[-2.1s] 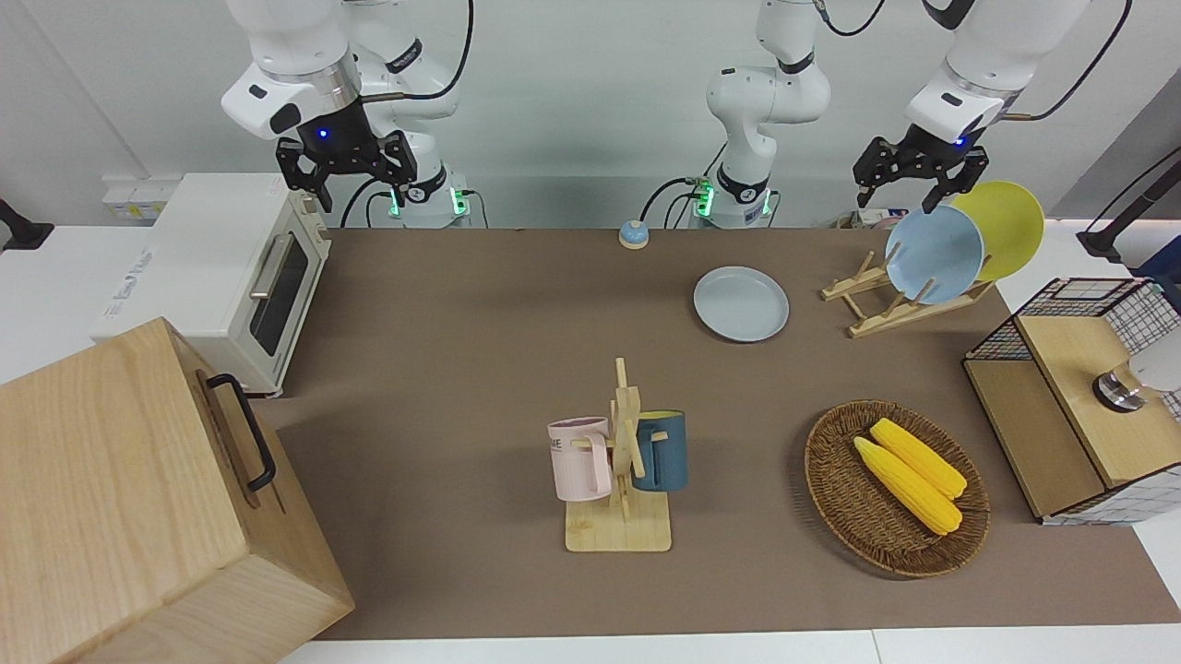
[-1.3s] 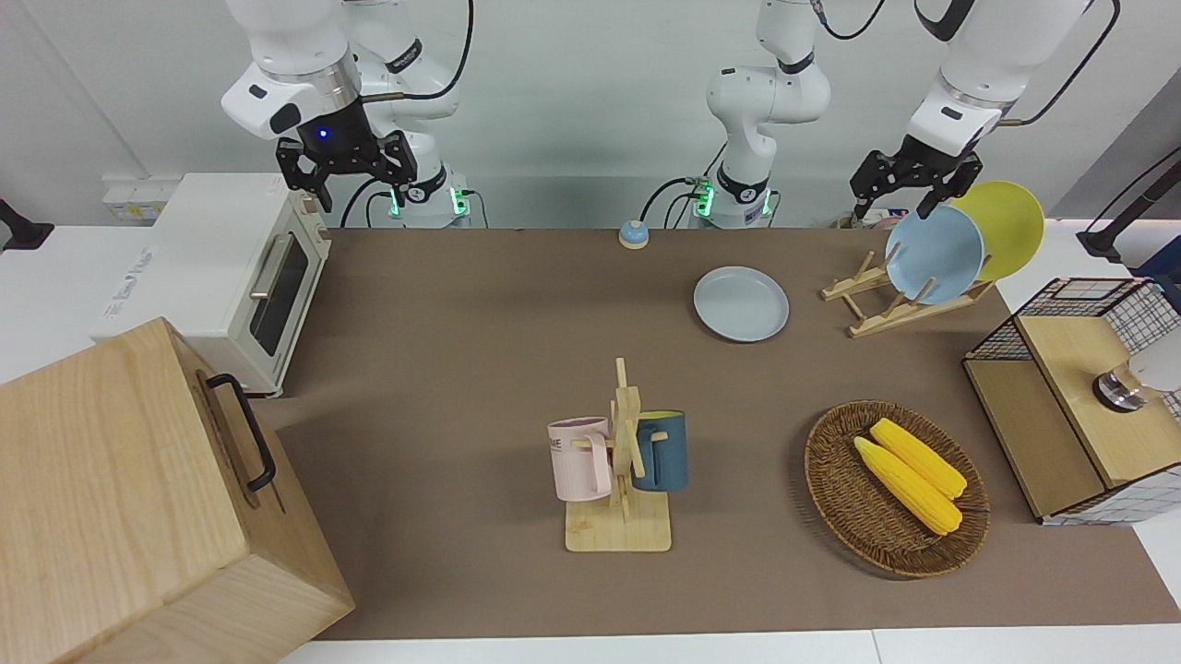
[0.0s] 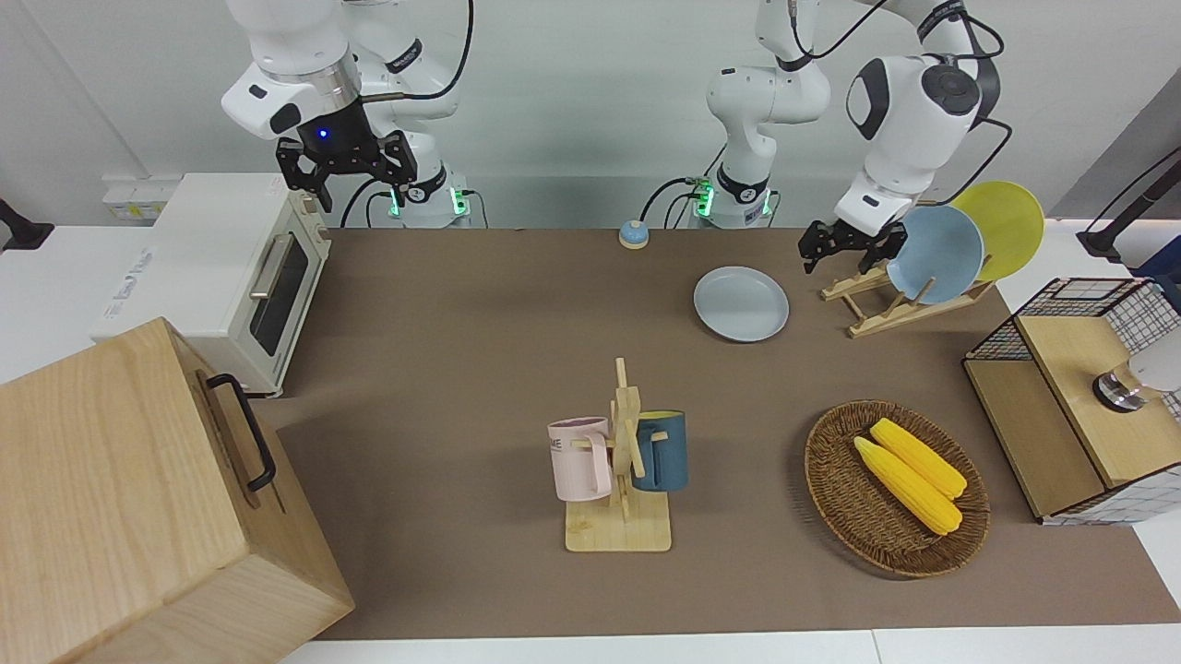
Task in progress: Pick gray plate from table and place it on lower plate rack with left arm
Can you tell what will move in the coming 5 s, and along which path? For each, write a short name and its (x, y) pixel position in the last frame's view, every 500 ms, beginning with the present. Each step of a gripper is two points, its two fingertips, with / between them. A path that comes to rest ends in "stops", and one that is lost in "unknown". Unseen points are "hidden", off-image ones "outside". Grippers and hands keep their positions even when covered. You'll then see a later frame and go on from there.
robot's left gripper: (812, 268)/(863, 269) (782, 285)/(830, 286) (769, 296)/(814, 297) (761, 300)/(806, 302) (756, 313)/(800, 315) (754, 318)/(797, 320) (768, 323)/(782, 324) (770, 322)/(777, 322) (776, 317)/(780, 317) (786, 302)/(788, 302) (797, 285)/(799, 285)

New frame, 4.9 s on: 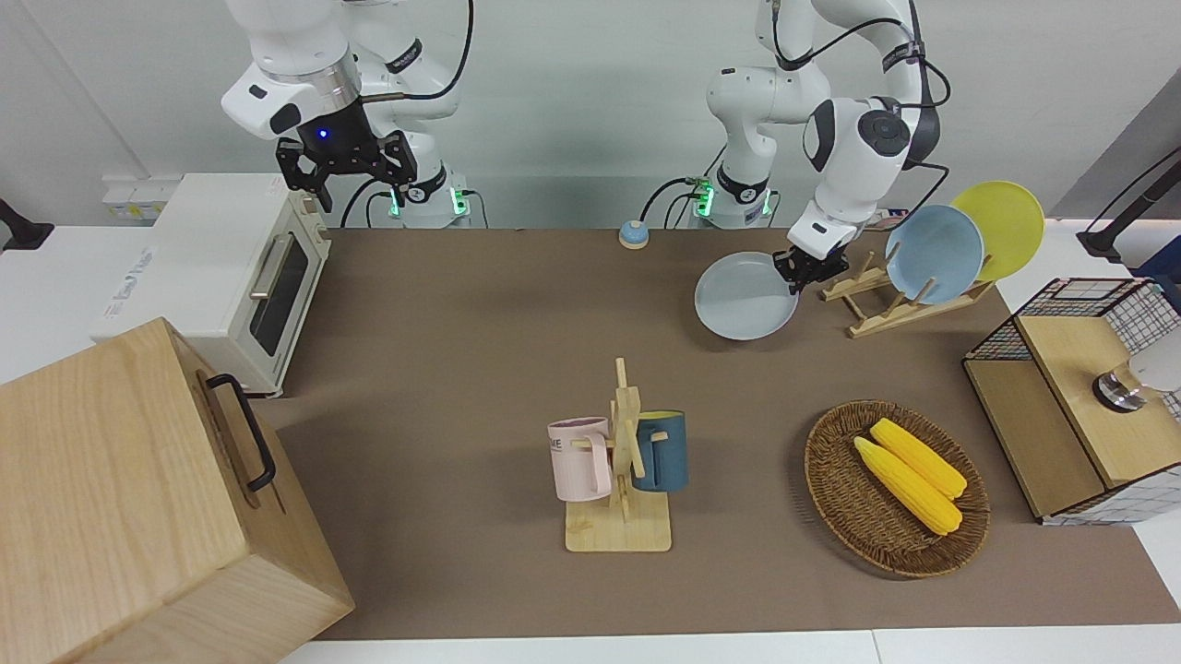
gray plate: (745, 295) (761, 270) (777, 247) (792, 233) (836, 231) (888, 224) (912, 227) (910, 242) (907, 256) (896, 264) (883, 276)
robot's left gripper: (794, 290)/(796, 290) (809, 265)/(811, 265) (832, 238)/(834, 238) (848, 224)/(850, 224) (890, 216)/(892, 216) (944, 197)/(947, 196) (986, 189)/(988, 188) (973, 203)/(975, 202) (947, 217)/(949, 216) (934, 225)/(935, 223) (912, 236)/(914, 235)

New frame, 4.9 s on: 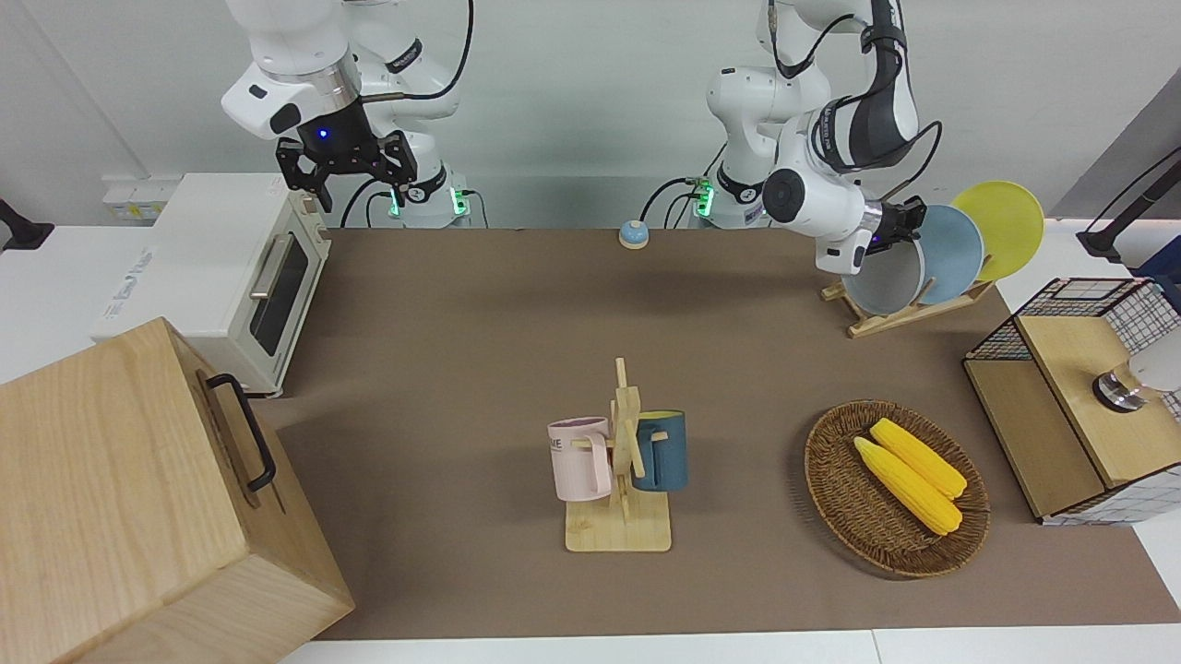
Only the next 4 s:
robot's left gripper: (914, 235)/(916, 233) (905, 243)/(907, 242) (893, 253)/(915, 236) (883, 262)/(926, 227) (855, 261)/(905, 229) (819, 246)/(874, 226) (813, 228)/(872, 226) stops

